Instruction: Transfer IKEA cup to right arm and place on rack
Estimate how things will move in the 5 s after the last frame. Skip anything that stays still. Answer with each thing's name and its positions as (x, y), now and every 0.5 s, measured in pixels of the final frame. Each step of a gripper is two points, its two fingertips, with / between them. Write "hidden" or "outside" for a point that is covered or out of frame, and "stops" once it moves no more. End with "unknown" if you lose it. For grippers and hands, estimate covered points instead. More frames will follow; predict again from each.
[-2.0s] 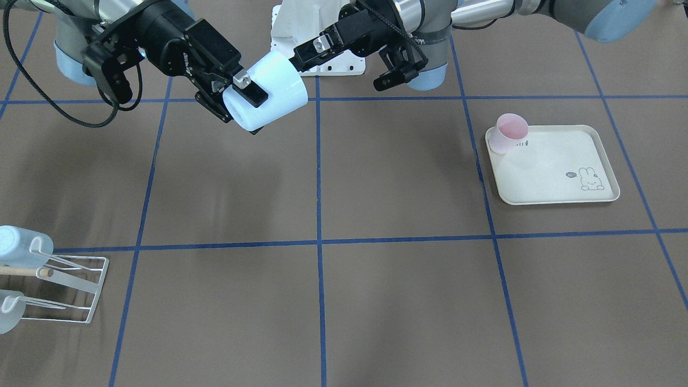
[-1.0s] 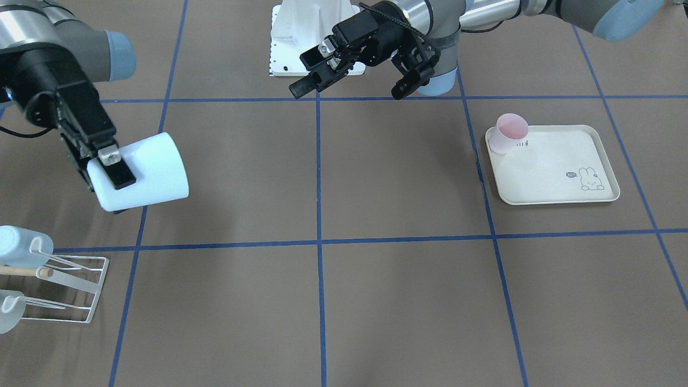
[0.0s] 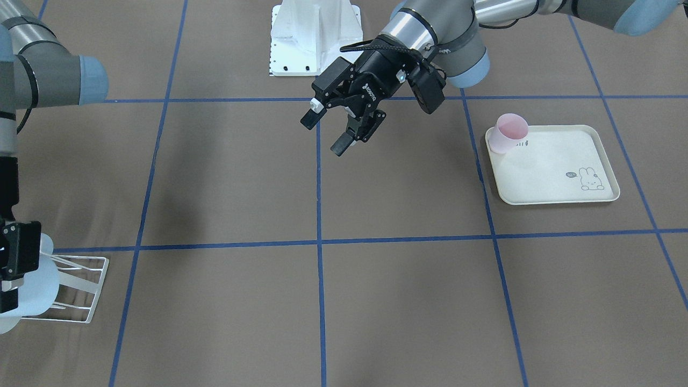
light blue cup: (24, 286) (17, 294) (10, 302) (3, 310) (6, 309) (9, 308) (23, 312) (30, 315) stops
robot's left gripper: (333, 153)/(306, 127) (362, 145)/(330, 122) (364, 145)/(331, 122) (364, 144)/(331, 122) (364, 144)/(331, 121) (363, 143)/(331, 121) (363, 142)/(331, 119) (365, 140)/(332, 117) (420, 138)/(384, 118) (501, 137)/(462, 125) (542, 131)/(504, 119)
robot's right gripper: (12, 305)/outside outside outside outside outside (2, 328)/outside (15, 322)/outside (26, 312)/outside (47, 270)/outside (98, 209)/(42, 219) (149, 174)/(110, 191)

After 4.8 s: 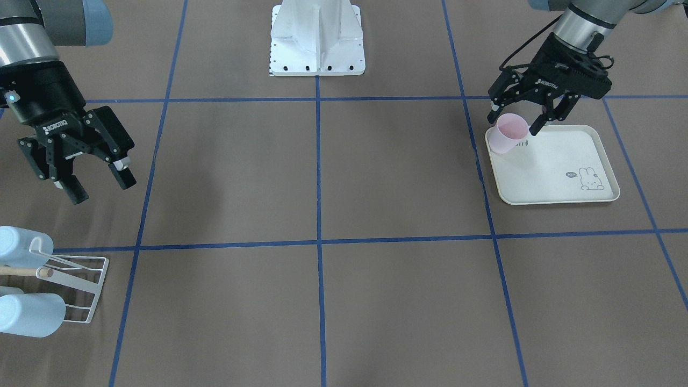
pink cup: (509, 133) (509, 133) (509, 133) (509, 133) (509, 133) (507, 132) (505, 130) (503, 128) (507, 130) (499, 144) (484, 155)
robot's left gripper: (529, 134)/(490, 122) (553, 133)/(516, 122) (555, 141)/(520, 131) (550, 143)/(516, 134) (542, 141)/(509, 131) (533, 140)/(513, 134) (526, 139)/(513, 135) (518, 132)/(517, 131) (542, 130)/(541, 130) (528, 144)/(528, 144) (498, 151)/(498, 151)
robot's right gripper: (129, 188)/(83, 202) (162, 165)/(128, 183) (175, 160)/(143, 179) (176, 160)/(144, 179) (176, 159)/(144, 178) (176, 159)/(144, 178) (176, 159)/(144, 179) (176, 158)/(144, 178) (176, 156)/(145, 176) (179, 149)/(151, 169) (213, 130)/(191, 153)

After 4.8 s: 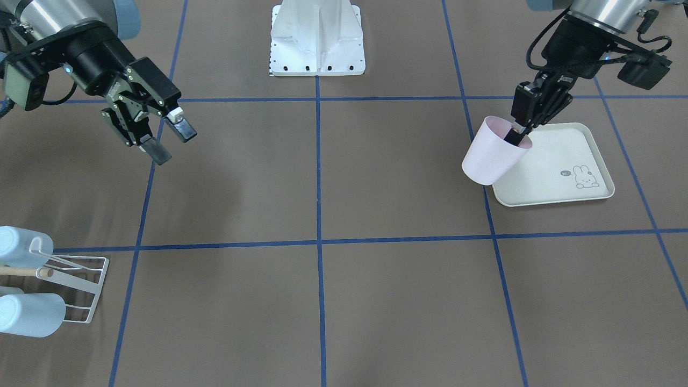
pink cup: (495, 152) (472, 159) (449, 165) (405, 141) (361, 118) (324, 99) (313, 96) (301, 93) (297, 92) (297, 93) (289, 98)
robot's left gripper: (510, 147)/(510, 147) (479, 158)/(479, 158) (446, 163)/(446, 163) (373, 134)/(373, 134) (345, 113)/(345, 113) (320, 101)/(321, 101) (306, 100)/(306, 100) (300, 96)/(301, 96) (295, 91)/(295, 91) (292, 92)/(297, 90) (294, 92)/(309, 81)
robot's right gripper: (192, 140)/(168, 161) (236, 118)/(217, 143) (271, 101)/(256, 130) (295, 92)/(283, 124) (294, 82)/(288, 117) (293, 80)/(288, 115) (294, 82)/(288, 117) (294, 83)/(288, 118) (294, 83)/(288, 118) (298, 97)/(293, 120) (291, 102)/(287, 126)

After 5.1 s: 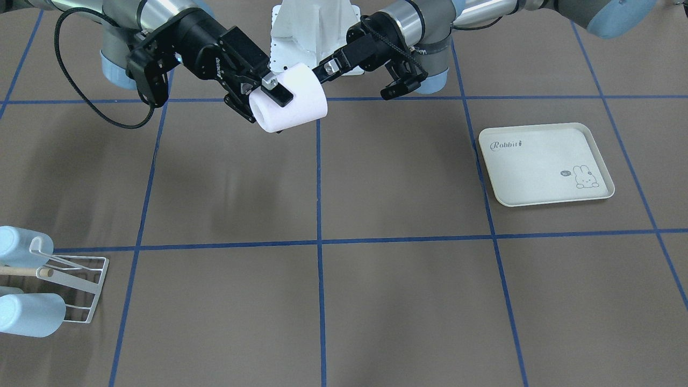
pink cup: (288, 99) (197, 146) (105, 193) (48, 218) (28, 216) (27, 221) (30, 226) (28, 229) (26, 233) (25, 237) (36, 241)
robot's left gripper: (294, 92)/(310, 80) (298, 96)/(311, 80) (304, 105)/(307, 80) (313, 119)/(310, 93) (317, 121)/(314, 95) (317, 120)/(314, 93) (317, 120)/(314, 94) (324, 123)/(321, 99) (327, 125)/(325, 101) (331, 127)/(328, 104) (333, 128)/(330, 105)
robot's right gripper: (289, 103)/(284, 127) (219, 126)/(219, 154) (131, 193)/(117, 211) (21, 235)/outside (18, 230)/outside (30, 235)/outside (35, 244)/outside (34, 247)/outside (30, 250)/outside (30, 256)/outside (32, 258)/outside

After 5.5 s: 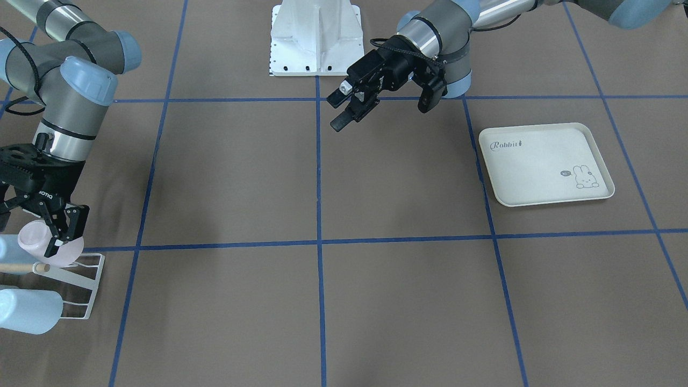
robot's left gripper: (333, 128)/(330, 105) (333, 124)/(329, 98) (375, 151)/(361, 126) (481, 186)/(447, 165) (616, 202)/(567, 184) outside/(664, 187) outside outside outside outside outside
robot's right gripper: (48, 255)/outside (45, 237)/outside outside outside outside outside outside outside outside outside outside

